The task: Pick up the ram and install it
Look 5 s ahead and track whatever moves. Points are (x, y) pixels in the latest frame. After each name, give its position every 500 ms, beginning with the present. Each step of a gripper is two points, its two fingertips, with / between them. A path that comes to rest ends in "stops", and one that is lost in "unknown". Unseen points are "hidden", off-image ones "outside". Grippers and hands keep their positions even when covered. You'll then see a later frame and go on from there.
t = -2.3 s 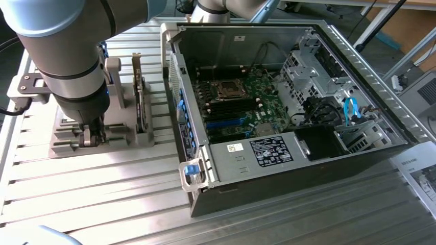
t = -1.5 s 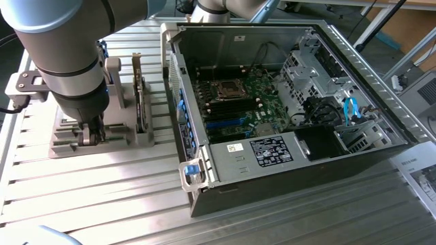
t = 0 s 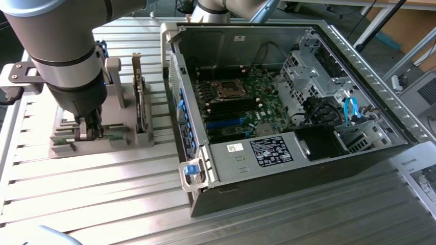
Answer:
green RAM stick: (89, 137) (87, 134) (85, 132) (84, 130) (82, 128) (81, 126) (79, 124) (77, 122) (75, 119) (73, 116) (72, 113)
gripper: (97, 137)/(96, 138) (96, 135)/(96, 136) (95, 132)/(95, 133) (94, 130)/(94, 131) (93, 128)/(93, 128) (92, 125)/(92, 126) (90, 122)/(90, 123) (89, 119)/(89, 120) (88, 116)/(88, 117) (87, 113)/(86, 114) (85, 110)/(85, 111)

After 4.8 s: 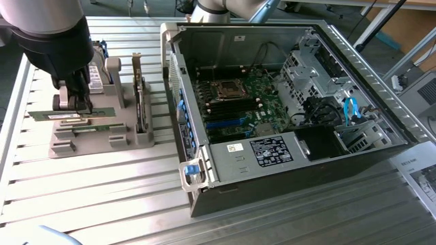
green RAM stick: (72, 114) (71, 111) (69, 108) (67, 105) (65, 102) (63, 99) (60, 96) (58, 92) (56, 89) (54, 87) (52, 85)
gripper: (86, 111)/(86, 112) (84, 108)/(84, 109) (83, 105)/(83, 106) (81, 101)/(81, 102) (80, 98)/(80, 99) (79, 95)/(78, 95) (77, 91)/(77, 92) (76, 88)/(75, 89) (74, 84)/(74, 85) (73, 81)/(73, 82) (71, 78)/(71, 79)

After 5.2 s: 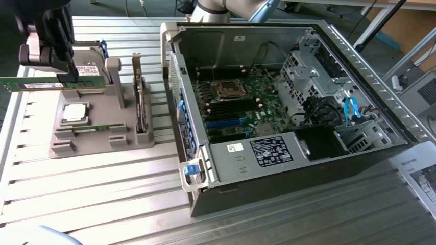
green RAM stick: (52, 84) (51, 83) (51, 83) (50, 82) (50, 82) (54, 81) (62, 81) (68, 80) (74, 80) (79, 80) (86, 79)
gripper: (71, 78)/(71, 79) (71, 77)/(71, 78) (71, 77)/(71, 77) (70, 76)/(70, 76) (70, 75)/(70, 76) (73, 75)/(73, 76) (79, 75)/(79, 76) (85, 74)/(85, 75) (91, 74)/(91, 75) (97, 74)/(97, 75) (103, 73)/(103, 74)

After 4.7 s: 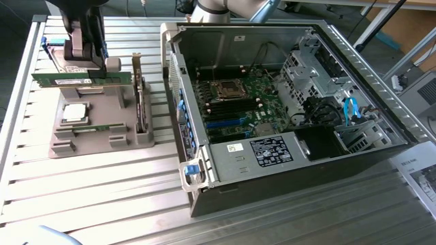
green RAM stick: (82, 80) (89, 79) (96, 79) (101, 78) (107, 78) (112, 78) (119, 78) (126, 77) (133, 77) (140, 77) (147, 76)
gripper: (99, 74)/(99, 74) (105, 73)/(105, 74) (112, 73)/(112, 74) (118, 73)/(118, 73) (123, 72)/(123, 73) (129, 72)/(129, 73) (135, 72)/(135, 72) (141, 71)/(141, 72) (147, 71)/(147, 72) (154, 71)/(154, 71) (161, 70)/(161, 71)

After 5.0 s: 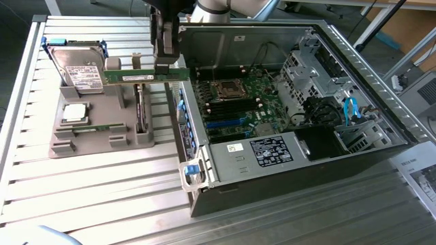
green RAM stick: (147, 76) (154, 75) (161, 75) (168, 74) (174, 74) (181, 73) (187, 73) (193, 73) (199, 73) (215, 72) (233, 71)
gripper: (161, 70)/(161, 71) (168, 70)/(168, 71) (174, 69)/(174, 70) (181, 69)/(181, 70) (187, 69)/(187, 69) (193, 68)/(193, 69) (200, 68)/(200, 69) (205, 68)/(206, 68) (211, 67)/(211, 68) (217, 67)/(217, 68) (238, 66)/(239, 66)

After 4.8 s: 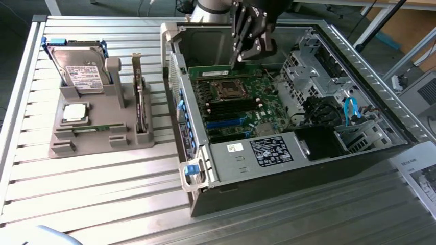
green RAM stick: (225, 71) (244, 71) (254, 69) (253, 67) (252, 65) (251, 63) (250, 61) stops
gripper: (227, 66)/(227, 67) (260, 64)/(261, 65) (267, 64)/(267, 65) (265, 62)/(266, 63) (264, 60)/(264, 61) (263, 58)/(263, 58) (261, 55)/(262, 56) stops

